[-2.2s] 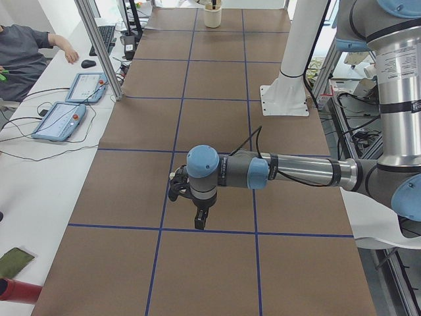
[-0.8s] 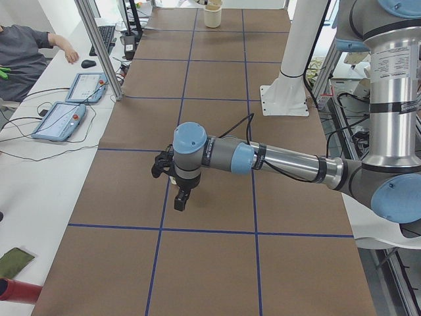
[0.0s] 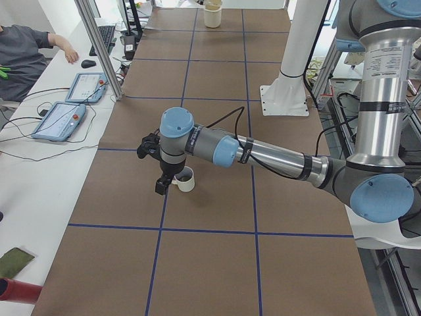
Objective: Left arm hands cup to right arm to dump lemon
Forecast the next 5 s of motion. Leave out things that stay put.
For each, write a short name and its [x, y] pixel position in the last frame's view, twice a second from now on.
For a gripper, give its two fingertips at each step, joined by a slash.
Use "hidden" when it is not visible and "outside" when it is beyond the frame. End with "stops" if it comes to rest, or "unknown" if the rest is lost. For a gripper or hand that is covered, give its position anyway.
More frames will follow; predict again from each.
white mug: [184, 179] [184, 179] [184, 179] [183, 179] [182, 177] [183, 161] [178, 139] [171, 114] [163, 89] [163, 77] [167, 75]
robot's left gripper: [166, 190]/[178, 172] [169, 191]/[175, 173] [173, 191]/[178, 174] [176, 187]/[180, 177] [178, 181]/[179, 180] [182, 164]/[182, 164] [173, 138]/[173, 137] [164, 109]/[164, 109] [161, 86]/[160, 85] [164, 78]/[164, 77] [170, 75]/[169, 74]
robot's right gripper: [200, 13]/[196, 6] [198, 23]/[194, 16] [197, 24]/[194, 18] [197, 24]/[193, 18] [197, 24]/[193, 18] [191, 25]/[187, 18] [183, 34]/[177, 26] [177, 45]/[170, 35] [175, 62]/[167, 52] [180, 71]/[172, 61] [184, 75]/[176, 64]

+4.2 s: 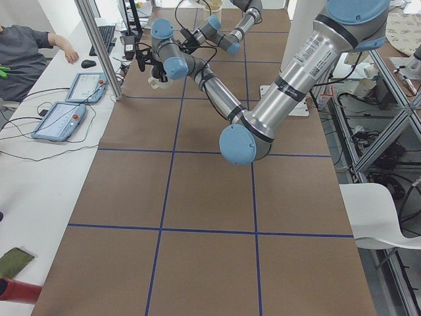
white mug: [160, 79] [165, 76] [169, 74] [173, 72] [175, 71] [177, 70] [179, 70] [181, 69] [183, 68] [183, 67] hidden
robot's left gripper: [161, 81]/[161, 80] [166, 76]/[166, 75] [171, 74]/[171, 73] [174, 73]/[174, 72] [176, 72]/[175, 71] [178, 72]/[178, 71] [181, 71]/[181, 71] [184, 69]/[184, 69] [185, 69]/[184, 68] [185, 69]/[185, 68] [184, 73]/[182, 60]
robot's right gripper: [176, 67]/[168, 57] [182, 73]/[175, 63] [185, 76]/[177, 65] stops

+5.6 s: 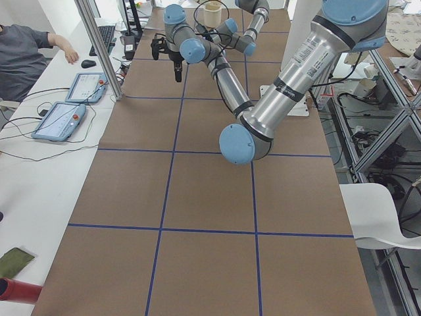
white mug: hidden hidden [193, 18] [201, 10] [206, 5] [208, 3] [210, 2] [211, 1] stops
robot's left gripper: [177, 86]/[178, 70] [164, 125]/[173, 110] [158, 158]/[171, 142] [159, 162]/[171, 146] [160, 169]/[172, 152] [159, 167]/[171, 150] [159, 165]/[171, 148] [158, 163]/[171, 147] [158, 162]/[170, 146] [158, 161]/[170, 145] [157, 159]/[169, 143]
robot's right gripper: [186, 60]/[181, 52] [187, 43]/[184, 35] [194, 28]/[191, 23] [201, 16]/[199, 14] [204, 10]/[203, 11] [207, 4]/[207, 8] outside/[209, 6] outside/[211, 4] outside/[213, 1] outside/[211, 0] outside

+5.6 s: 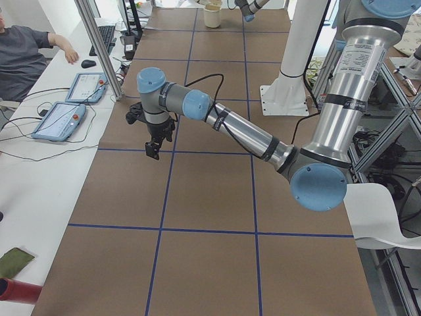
white mug: [214, 1] [214, 1] [214, 1] [214, 1] [214, 1] [214, 1] [213, 1] [211, 1] [209, 1] [199, 7] [182, 19]
robot's left gripper: [157, 158]/[169, 142] [157, 158]/[169, 142] [157, 159]/[169, 142] [157, 159]/[169, 142] [157, 159]/[169, 143] [157, 159]/[169, 143] [157, 159]/[169, 143] [157, 160]/[169, 143] [157, 159]/[169, 143] [155, 151]/[166, 135] [160, 130]/[167, 114]
robot's right gripper: outside outside outside outside outside outside outside/[213, 1] outside/[211, 3] [206, 3]/[206, 5] [196, 10]/[194, 6] [178, 22]/[175, 14]

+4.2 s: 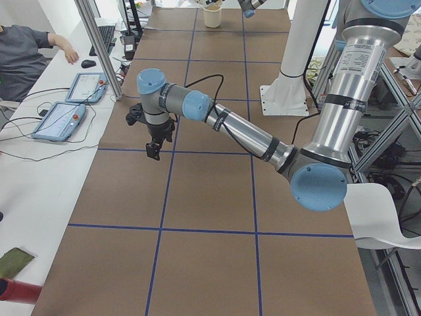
white mug: [209, 1] [192, 12] [175, 23] [167, 35] [169, 46] [171, 53] [174, 55] [177, 56] stops
robot's left gripper: [157, 158]/[169, 141] [156, 144]/[165, 127] [165, 118]/[170, 103] [175, 88]/[176, 73] [175, 71]/[174, 55] [176, 67]/[174, 51] [178, 66]/[175, 51] [181, 66]/[178, 53] [182, 66]/[180, 57] stops
robot's right gripper: [203, 6]/[202, 5] [188, 13]/[186, 7] [172, 30]/[169, 22] [168, 53]/[165, 42] [170, 61]/[167, 50] [174, 64]/[172, 53] [178, 67]/[176, 54] stops

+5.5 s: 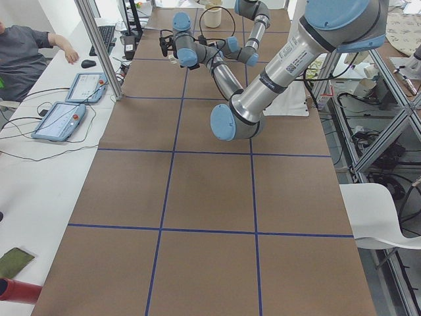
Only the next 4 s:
white mug: [179, 56] [179, 56] [178, 57] [178, 57] [175, 59] [173, 67] [170, 80] [167, 103] [174, 135]
robot's left gripper: [182, 63]/[182, 61] [182, 62]/[182, 61] [182, 62]/[182, 61] [182, 62]/[181, 61] [180, 64]/[180, 63] [176, 71]/[176, 70] [170, 85]/[170, 84] [169, 108]/[169, 108] [174, 142]/[174, 141]
robot's right gripper: [180, 66]/[178, 53] [181, 67]/[178, 53] [187, 67]/[183, 53] [200, 63]/[196, 49] [200, 57]/[195, 45] [185, 50]/[181, 37] [169, 39]/[167, 28] [170, 30]/[168, 21] [173, 23]/[174, 16]

